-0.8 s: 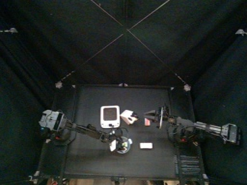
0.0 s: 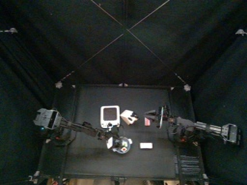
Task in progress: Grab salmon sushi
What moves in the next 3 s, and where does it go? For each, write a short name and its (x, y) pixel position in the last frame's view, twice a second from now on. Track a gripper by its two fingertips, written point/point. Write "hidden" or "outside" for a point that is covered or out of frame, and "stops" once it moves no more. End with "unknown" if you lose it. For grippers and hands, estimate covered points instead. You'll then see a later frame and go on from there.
robot's left gripper: (121, 138)/(121, 146) (115, 130)/(114, 138) (107, 118)/(107, 127) (103, 118)/(102, 127) stops
robot's right gripper: (146, 118)/(147, 113) (146, 114)/(148, 110) (148, 114)/(151, 113) (146, 120)/(150, 119) (146, 119)/(152, 117) (143, 121)/(150, 119) (143, 122)/(150, 120)

